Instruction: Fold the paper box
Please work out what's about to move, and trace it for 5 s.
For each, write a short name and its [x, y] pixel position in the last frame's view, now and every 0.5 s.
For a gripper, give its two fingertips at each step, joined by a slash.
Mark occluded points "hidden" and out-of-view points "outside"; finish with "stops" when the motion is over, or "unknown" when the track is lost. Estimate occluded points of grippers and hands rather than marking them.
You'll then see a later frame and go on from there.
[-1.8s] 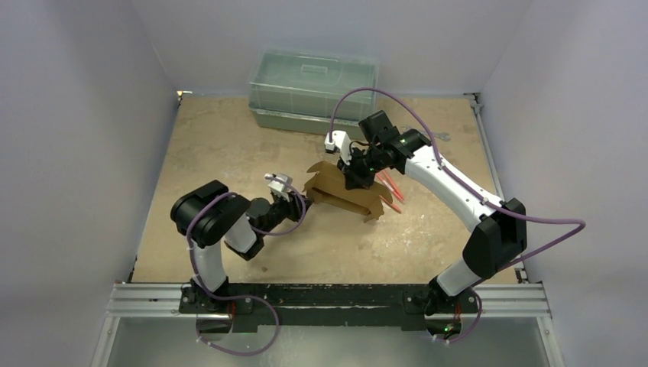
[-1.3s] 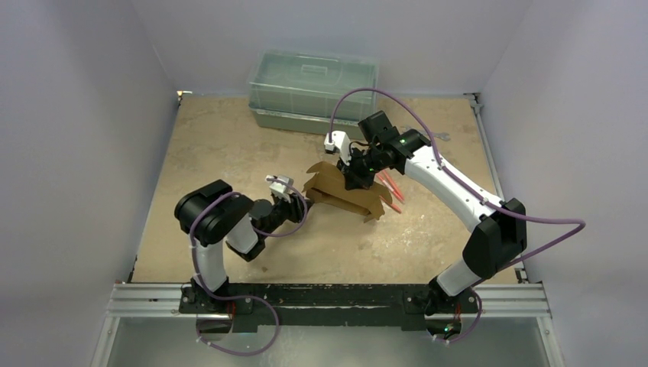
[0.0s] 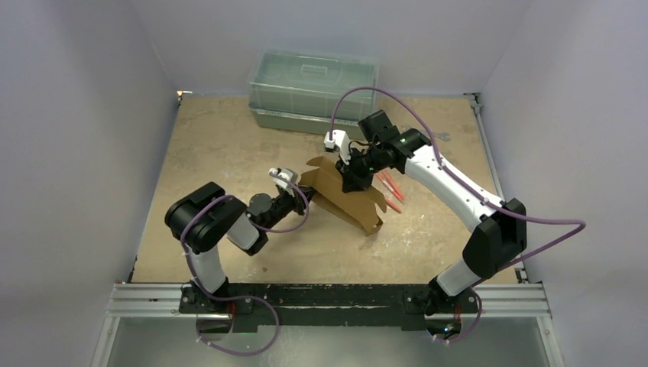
robot's left gripper: [316, 187]/[317, 188] [313, 188]/[314, 189] [308, 197]/[310, 197] [311, 200]/[312, 200] [316, 199]/[317, 200] [314, 199]/[315, 200] [315, 198]/[317, 199] [315, 202]/[319, 202] [313, 203]/[317, 203] stops
robot's right gripper: [343, 190]/[344, 187] [345, 186]/[352, 167] [348, 186]/[354, 168] [351, 180]/[355, 169] [358, 176]/[358, 168] [365, 170]/[365, 162] [366, 166]/[366, 166] [365, 171]/[366, 171] stops

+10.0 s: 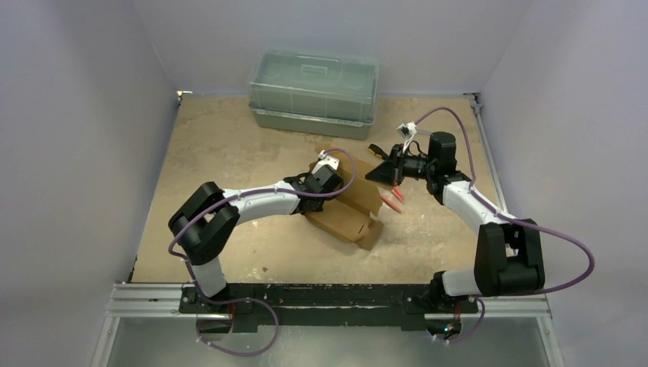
robot's left gripper: [308, 198]/[314, 200] [303, 198]/[315, 202] [300, 193]/[317, 197] [287, 201]/[310, 201] [302, 200]/[318, 203] [307, 199]/[318, 202] [310, 201]/[320, 204] [305, 203]/[313, 206] [310, 204]/[312, 205] [304, 198]/[317, 201] [295, 224]/[296, 224]

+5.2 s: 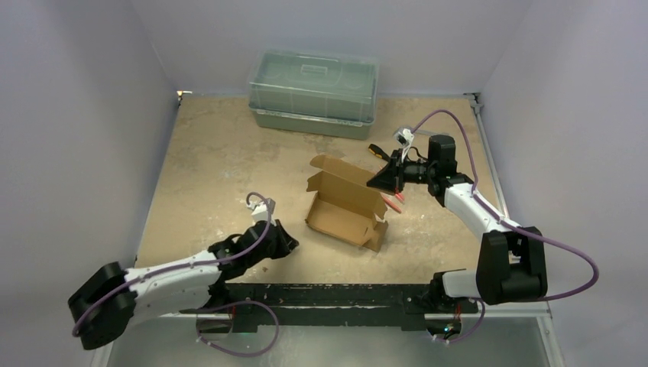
robot's left gripper: [296, 242]/[297, 242] [314, 227]/[315, 227] [309, 218]/[311, 218] [297, 207]/[314, 208] [305, 211]/[316, 213] [314, 206]/[316, 207] [309, 210]/[310, 210] [309, 209]/[312, 210] [308, 204]/[316, 206] [308, 204]/[310, 204] [307, 204]/[311, 205]

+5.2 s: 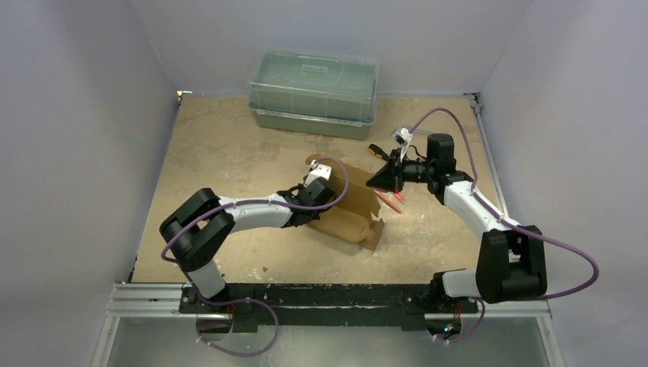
brown cardboard box: [344, 202] [344, 202] [343, 202] [343, 202] [343, 202] [343, 204] [342, 205] [343, 205] [336, 193] [330, 188] [331, 194]
robot's left gripper: [307, 206]/[310, 206] [308, 204]/[311, 205] [300, 205]/[308, 208] [301, 200]/[312, 203] [282, 198]/[307, 201] [294, 181]/[316, 191] [303, 184]/[318, 192] [313, 187]/[316, 188] [305, 189]/[306, 189] [303, 195]/[304, 196] [303, 204]/[304, 204]
robot's right gripper: [367, 182]/[367, 182] [367, 181]/[367, 181] [367, 181]/[367, 181] [367, 182]/[367, 182] [367, 182]/[367, 182] [367, 186]/[367, 186] [367, 186]/[367, 186] [367, 187]/[367, 187] [367, 192]/[372, 178] [377, 200]/[388, 179] [367, 196]/[378, 179]

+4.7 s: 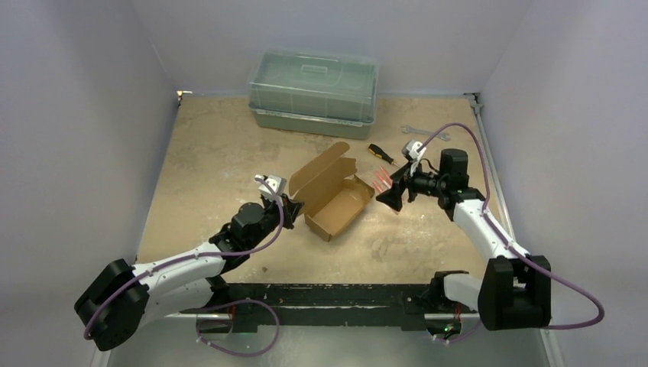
brown cardboard box: [330, 192] [332, 196] [333, 195] [334, 194] [334, 193] [334, 192] [333, 192] [342, 185] stops
robot's left gripper: [302, 201]/[303, 202] [304, 205]/[305, 205] [305, 204]/[306, 205] [305, 204]/[306, 204] [306, 200]/[307, 200] [305, 196]/[306, 196] [304, 198]/[305, 199] [316, 189]/[317, 189] [321, 184]/[321, 185] stops
robot's right gripper: [376, 197]/[389, 177] [367, 185]/[375, 174] [367, 186]/[372, 180] [369, 188]/[371, 186] [371, 179]/[371, 179] [370, 183]/[370, 183] [369, 185]/[369, 185] [371, 180]/[371, 180] [374, 177]/[374, 176] [375, 179]/[376, 178] [372, 185]/[379, 177]

